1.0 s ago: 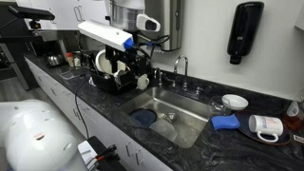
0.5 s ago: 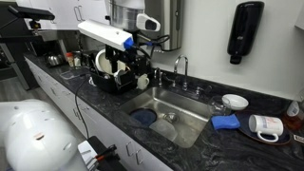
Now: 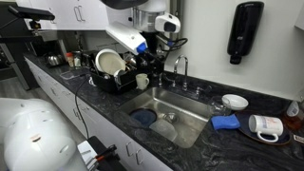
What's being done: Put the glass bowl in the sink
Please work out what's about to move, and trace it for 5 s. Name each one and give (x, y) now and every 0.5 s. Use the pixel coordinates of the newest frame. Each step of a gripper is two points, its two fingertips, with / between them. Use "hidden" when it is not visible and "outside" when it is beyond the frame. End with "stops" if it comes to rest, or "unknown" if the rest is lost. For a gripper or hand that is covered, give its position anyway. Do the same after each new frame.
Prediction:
clear glass bowl: (219, 106) (219, 106) (219, 106) (219, 106) (219, 106) (219, 106) (219, 106) (219, 106) (219, 106) (217, 104) (210, 105)
gripper: (155, 79)/(140, 67) (180, 77)/(170, 65) (184, 77)/(175, 65) (188, 90)/(186, 78) (198, 97)/(201, 87) (205, 104)/(211, 96) (210, 106)/(216, 99) (212, 110)/(218, 103) (212, 111)/(217, 106) (214, 110)/(215, 109) (202, 107)/(202, 107)

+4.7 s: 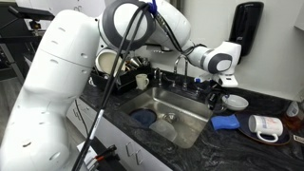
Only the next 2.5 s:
clear glass bowl: (216, 103) (205, 107) (194, 111) (190, 115) (191, 118) (191, 121)
gripper: (212, 109)/(212, 109) (191, 106)/(191, 105) (183, 113)/(183, 113) (185, 122)/(185, 122) (188, 122)/(190, 121) (191, 111)/(195, 109)

